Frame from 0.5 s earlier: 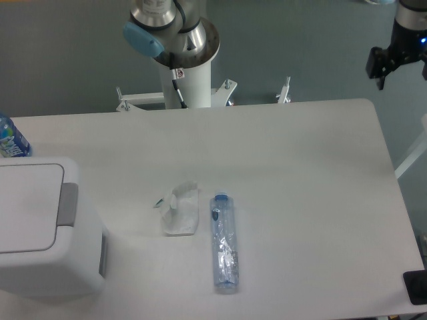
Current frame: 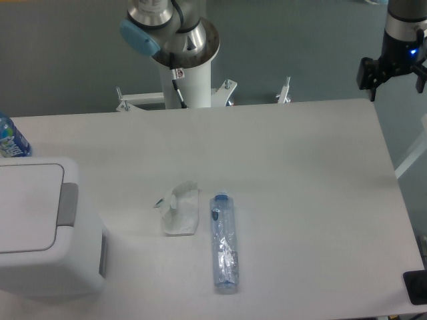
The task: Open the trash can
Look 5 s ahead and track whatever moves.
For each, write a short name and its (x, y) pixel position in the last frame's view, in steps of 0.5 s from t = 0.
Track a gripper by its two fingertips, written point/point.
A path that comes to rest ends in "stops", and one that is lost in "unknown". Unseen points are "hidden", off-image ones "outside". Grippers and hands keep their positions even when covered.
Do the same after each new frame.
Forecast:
gripper: (422, 87)/(376, 96) (411, 109)/(368, 118) (378, 140)/(336, 155) (364, 149)/(322, 167) (305, 186)/(262, 202) (218, 200)/(169, 211) (163, 198)/(109, 203) (148, 199)/(94, 203) (138, 200)/(84, 203) stops

